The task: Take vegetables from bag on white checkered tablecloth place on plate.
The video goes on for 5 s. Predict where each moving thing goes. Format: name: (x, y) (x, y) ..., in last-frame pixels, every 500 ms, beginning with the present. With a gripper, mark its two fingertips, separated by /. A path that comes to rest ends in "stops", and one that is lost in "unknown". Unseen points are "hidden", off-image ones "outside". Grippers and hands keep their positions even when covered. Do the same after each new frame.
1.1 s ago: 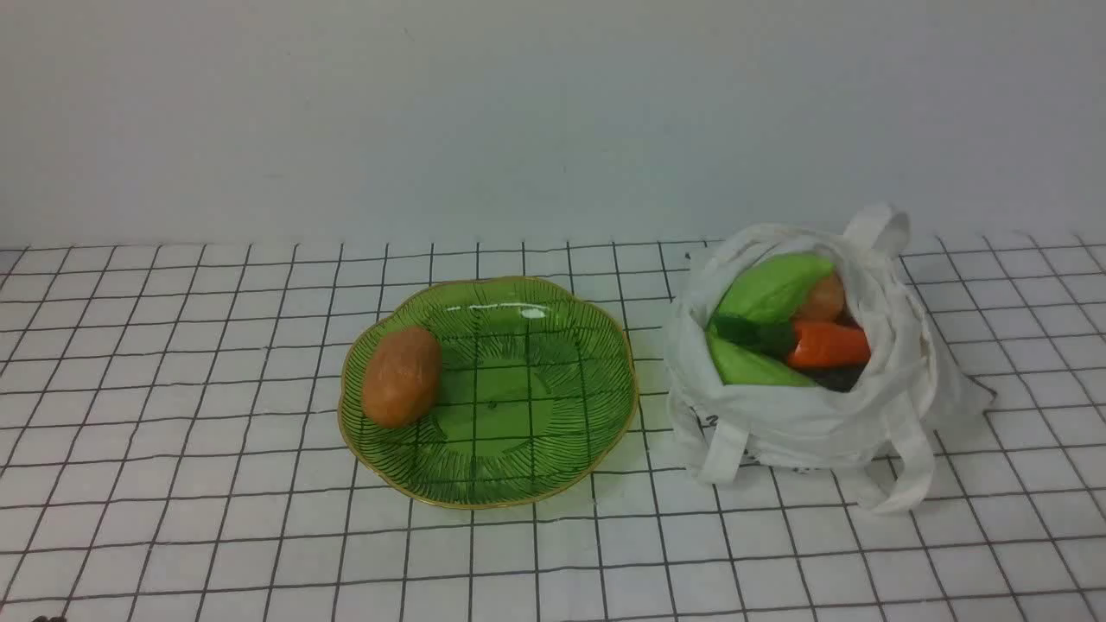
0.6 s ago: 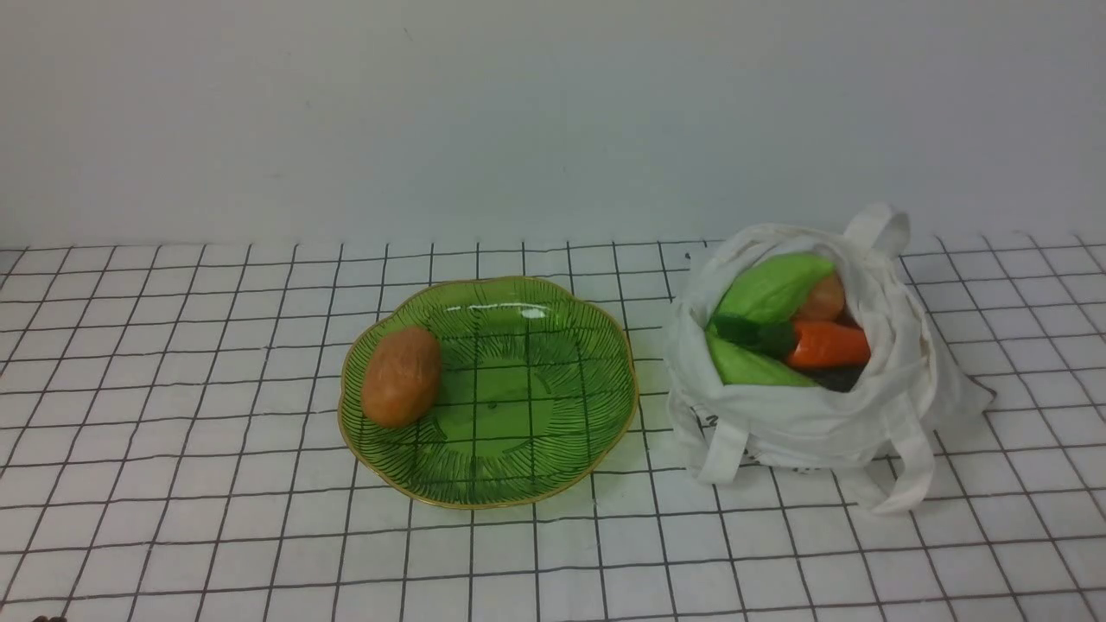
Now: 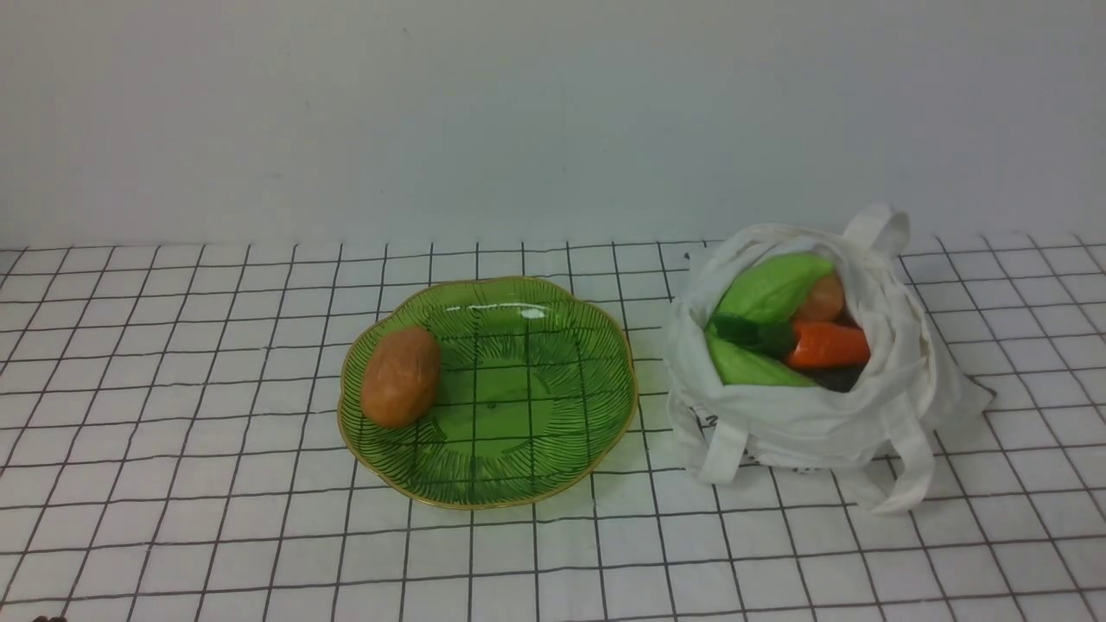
light green bitter gourd: (772, 292) (772, 292) (772, 292) (772, 292) (771, 292) (772, 289) (763, 279) (626, 318) (532, 351) (525, 389) (528, 406)
robot's right gripper: outside outside outside (956, 298)/(961, 300) (813, 234)/(861, 245) (748, 277)/(800, 294) (819, 204)/(867, 207) (710, 146)/(759, 149) (530, 317)/(573, 308) (506, 329)/(567, 314) (636, 203)/(685, 176)

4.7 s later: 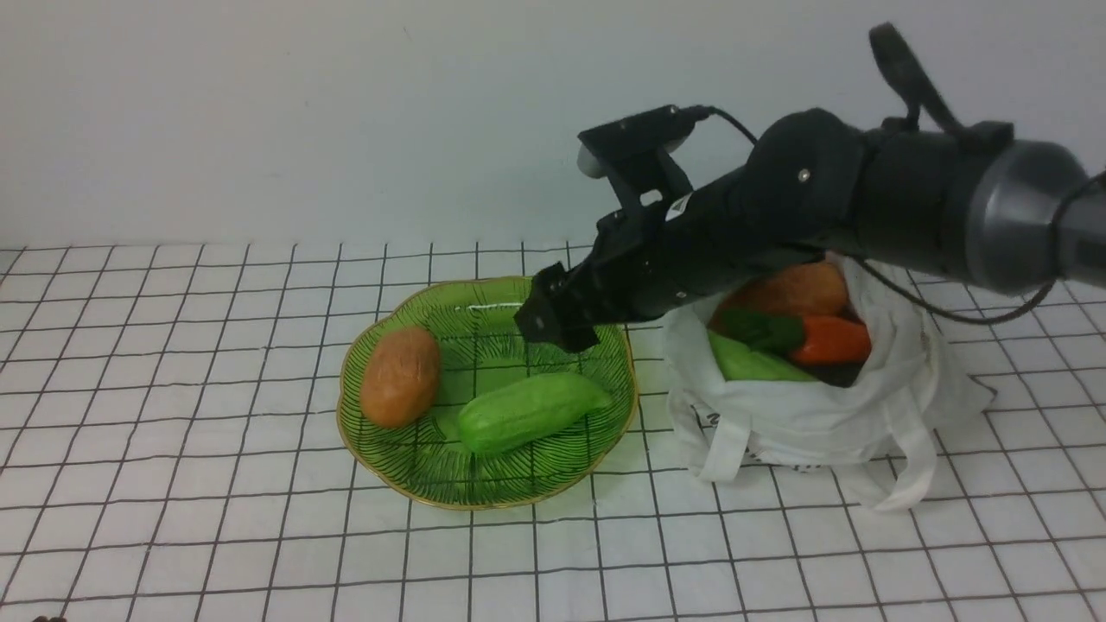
robot's right gripper: (529, 324)/(590, 291) (829, 120)/(849, 111) outside outside outside outside outside outside stops

